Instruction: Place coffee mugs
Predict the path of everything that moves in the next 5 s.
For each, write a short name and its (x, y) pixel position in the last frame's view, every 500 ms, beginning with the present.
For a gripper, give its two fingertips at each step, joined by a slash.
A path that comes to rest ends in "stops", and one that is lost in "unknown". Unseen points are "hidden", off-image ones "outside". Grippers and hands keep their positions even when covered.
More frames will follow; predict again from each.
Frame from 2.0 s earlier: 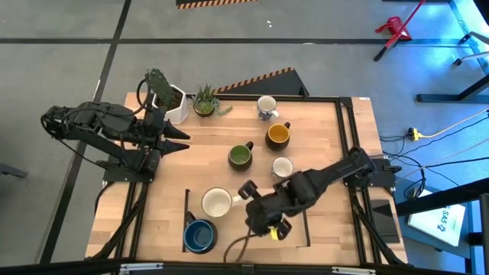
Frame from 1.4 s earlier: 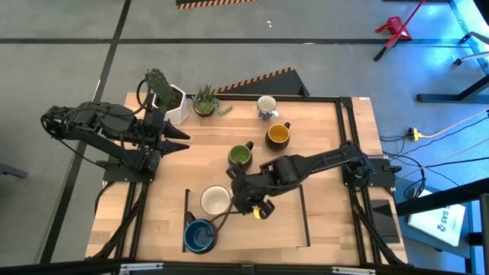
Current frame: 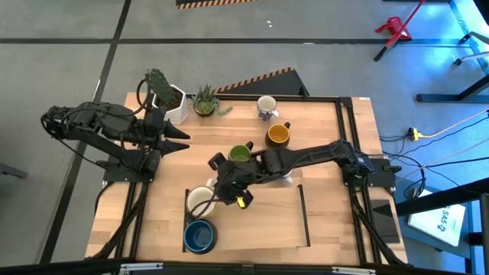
dark mug with green interior: (241, 157) (241, 157) (241, 157) (241, 156) (240, 156) (239, 155) (238, 153) (238, 149) (238, 146) (245, 152) (263, 204)
robot's left gripper: (190, 138)/(190, 146) (190, 138)/(190, 146) (190, 138)/(190, 146) (192, 130)/(193, 138) (198, 131)/(199, 139) (195, 124)/(197, 132) (195, 119)/(198, 127) (195, 118)/(198, 125) (195, 118)/(198, 126) (195, 119)/(198, 127) (196, 123)/(198, 131)
robot's right gripper: (215, 186)/(215, 186) (219, 198)/(219, 198) (211, 192)/(211, 192) (244, 160)/(244, 160) (252, 169)/(245, 161) (252, 164)/(248, 161) (249, 162)/(248, 160) (246, 160)/(240, 153) (246, 154)/(245, 153) (257, 159)/(257, 159) (283, 213)/(283, 213)

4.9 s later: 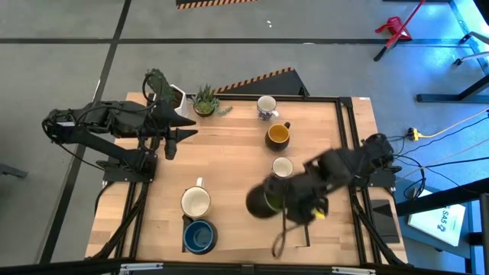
dark mug with green interior: (264, 201) (261, 215) (263, 222) (265, 226) stops
robot's right gripper: (281, 205)/(281, 205) (278, 223)/(278, 223) (283, 234)/(283, 234) (284, 233)/(282, 232) (282, 237)/(273, 232) (283, 224)/(275, 217) (285, 208)/(285, 207) (271, 207)/(271, 207) (257, 207)/(257, 207) (255, 208)/(255, 208) (285, 214)/(285, 214)

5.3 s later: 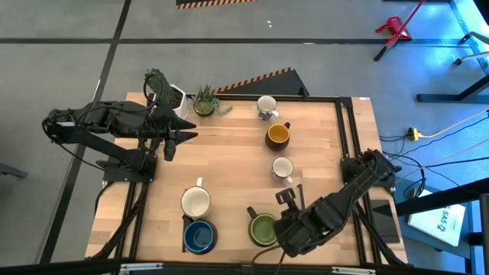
dark mug with green interior: (264, 229) (255, 233) (252, 235) (252, 235) (250, 235) (247, 233) (246, 232) (245, 234) stops
robot's right gripper: (282, 219)/(282, 219) (269, 221)/(269, 221) (268, 215)/(268, 215) (277, 247)/(277, 247) (267, 242)/(267, 242) (263, 237)/(263, 237) (272, 208)/(272, 208) (252, 216)/(252, 216) (256, 200)/(256, 200) (280, 129)/(278, 123) (291, 114)/(286, 106)

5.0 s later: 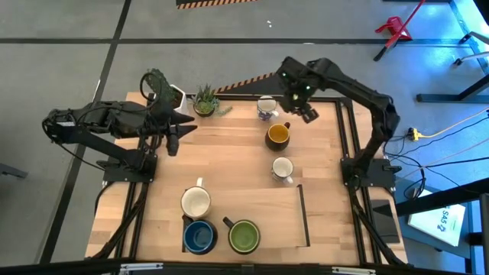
white patterned mug with dark rim: (282, 170) (282, 170) (282, 170) (279, 165) (273, 157) (267, 149) (261, 172) (259, 182) (262, 187) (265, 192) (266, 192)
robot's right gripper: (291, 114)/(286, 106) (311, 144)/(308, 138) (301, 166)/(294, 162) (296, 172)/(287, 168) (291, 166)/(290, 165) (281, 152)/(281, 152) (275, 176)/(275, 176) (272, 187)/(272, 187) (275, 197)/(275, 197) (276, 200)/(276, 200) (275, 202)/(274, 200)

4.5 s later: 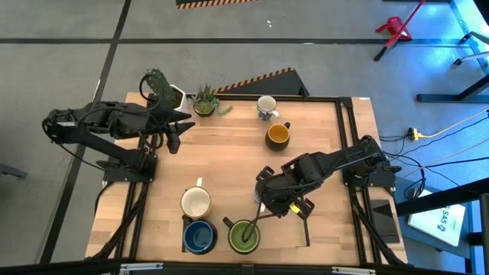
white patterned mug with dark rim: (265, 192) (266, 192) (266, 192) (266, 192) (266, 192) (258, 199) stops
robot's right gripper: (276, 200)/(276, 200) (275, 202)/(274, 200) (276, 207)/(270, 202) (275, 180)/(271, 174) (281, 178)/(280, 177) (273, 195)/(273, 195) (278, 196)/(278, 196) (267, 213)/(267, 213) (253, 197)/(253, 197) (251, 191)/(251, 191) (250, 189)/(250, 189)

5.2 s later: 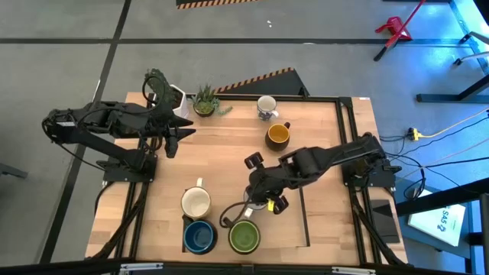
white patterned mug with dark rim: (256, 197) (256, 197) (256, 197) (254, 193) (254, 192) (253, 192) (251, 197) (247, 202) (243, 203) (241, 202) (238, 201)
robot's right gripper: (251, 188)/(251, 188) (274, 206)/(274, 206) (267, 213)/(267, 213) (254, 212)/(254, 212) (260, 213)/(260, 213) (267, 169)/(267, 169) (263, 185)/(263, 185) (260, 197)/(260, 197) (264, 197)/(264, 197) (255, 210)/(255, 210) (259, 205)/(259, 205)

